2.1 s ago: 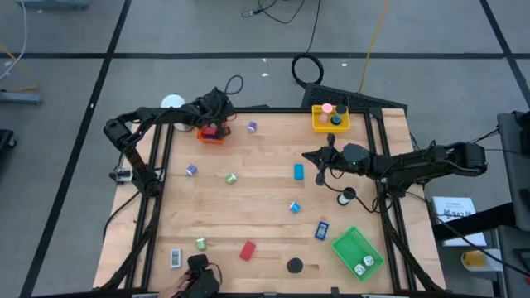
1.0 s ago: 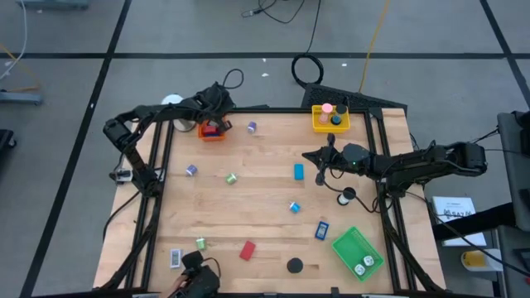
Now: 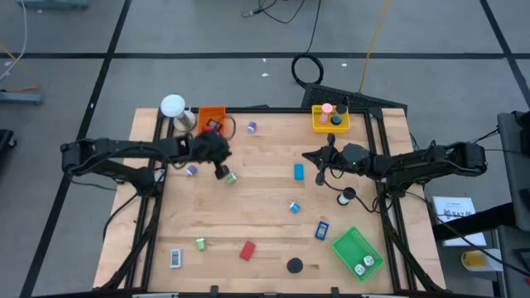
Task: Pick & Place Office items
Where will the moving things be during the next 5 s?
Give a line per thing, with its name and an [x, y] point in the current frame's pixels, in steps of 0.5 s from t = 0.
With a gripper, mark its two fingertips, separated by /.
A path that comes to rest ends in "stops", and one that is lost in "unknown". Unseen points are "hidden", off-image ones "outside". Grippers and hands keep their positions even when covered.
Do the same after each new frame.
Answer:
green tape roll: [231, 178] hidden hidden hidden [248, 170] [263, 161] [267, 162] [267, 163] hidden hidden hidden
robot's left gripper: [232, 153]/[232, 154] [223, 167]/[227, 175] [226, 170]/[233, 181] [230, 175]/[233, 182] [245, 167]/[248, 173] [261, 159]/[264, 165] [267, 159]/[270, 165] [267, 159]/[270, 165] [265, 158]/[271, 167] [263, 160]/[268, 172] [261, 170]/[263, 175]
robot's right gripper: [302, 154]/[302, 154] [302, 154]/[302, 154] [302, 155]/[302, 155] [302, 155]/[302, 155] [301, 154]/[301, 154] [282, 162]/[285, 158] [274, 160]/[280, 155] [260, 166]/[266, 162] [261, 164]/[264, 162] [271, 160]/[274, 156] [307, 174]/[310, 169]

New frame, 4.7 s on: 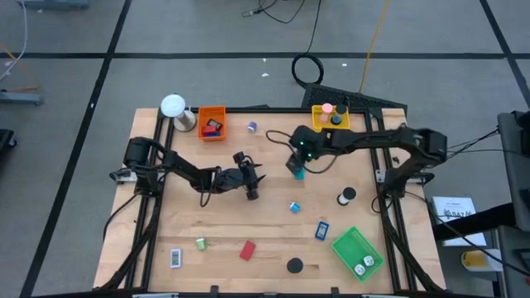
robot's right gripper: [289, 161]/[292, 156] [311, 180]/[314, 175] [313, 183]/[317, 175] [311, 181]/[316, 171] [315, 182]/[318, 173] [314, 181]/[316, 175] [316, 185]/[320, 179] [335, 223]/[340, 218] [350, 242]/[356, 238] [354, 249]/[361, 245] [359, 250]/[365, 245]

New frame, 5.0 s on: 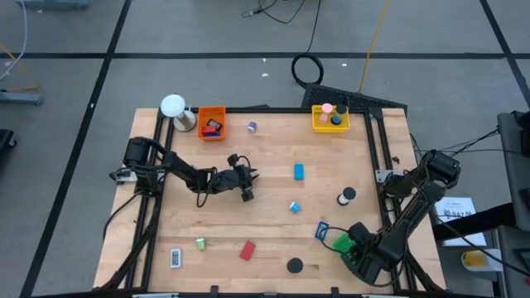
robot's left gripper: [257, 170]/[259, 174] [257, 170]/[259, 174] [258, 170]/[259, 174] [258, 168]/[260, 173] [247, 165]/[249, 170] [248, 171]/[248, 171] stops
robot's right gripper: [359, 250]/[365, 245] [360, 251]/[368, 246] [364, 248]/[370, 243] [359, 241]/[361, 238] [341, 216]/[342, 215] [324, 198]/[326, 195] [291, 174]/[293, 170] [295, 157]/[296, 156] [290, 161]/[299, 156] [281, 165]/[291, 157] [289, 167]/[301, 159]

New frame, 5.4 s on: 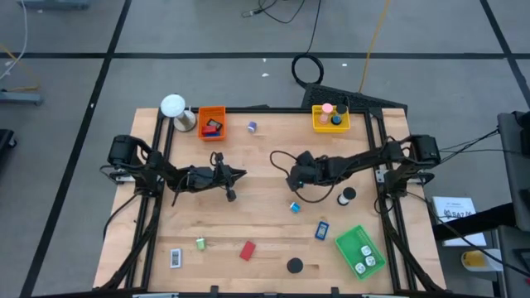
light blue eraser: hidden hidden hidden [270, 166] [247, 170] [246, 170] [247, 170] [247, 170] [247, 170] [246, 170] [227, 148]
robot's left gripper: [246, 172]/[247, 173] [246, 172]/[247, 173] [245, 170]/[246, 171] [239, 166]/[240, 167] [226, 163]/[227, 164] [227, 163]/[227, 164] [239, 171]/[239, 172] [246, 166]/[247, 176] [248, 164]/[248, 178] [249, 168]/[249, 176] [229, 145]/[232, 152]
robot's right gripper: [293, 173]/[305, 166] [294, 177]/[304, 171] [297, 176]/[303, 171] [272, 170]/[275, 164] [250, 175]/[251, 167] [249, 175]/[251, 165] [269, 169]/[270, 164] [291, 163]/[291, 162] stops

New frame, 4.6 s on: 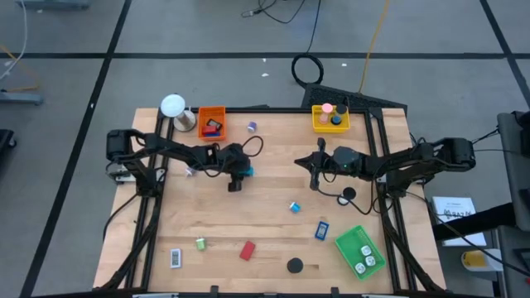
light blue eraser: [246, 171] [223, 142] [213, 119] [214, 115] hidden hidden hidden [215, 118] stops
robot's left gripper: [248, 168]/[248, 175] [222, 136]/[226, 142] [212, 114]/[217, 119] [213, 113]/[218, 118] [212, 109]/[218, 116] [226, 118]/[228, 122] [245, 149]/[245, 150] [242, 167]/[242, 168] [226, 203]/[226, 205] [204, 240]/[206, 241] [199, 251]/[214, 253]

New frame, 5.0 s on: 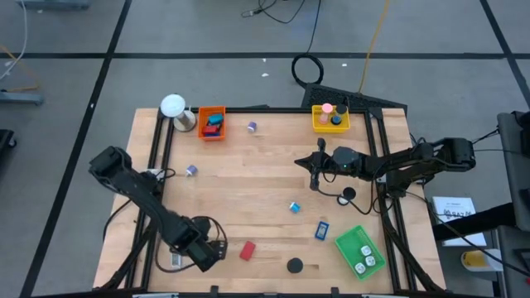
green tape roll: hidden hidden hidden hidden hidden [253, 198] [266, 182] [272, 182] [278, 181] [283, 180] [283, 180]
robot's left gripper: [199, 251]/[214, 253] [195, 247]/[210, 250] [191, 244]/[204, 246] [194, 242]/[202, 244] [209, 222]/[214, 226] [252, 196]/[255, 203] [265, 180]/[266, 187] [281, 178]/[282, 184] [284, 178]/[285, 184] [283, 179]/[284, 188] [274, 174]/[275, 185]

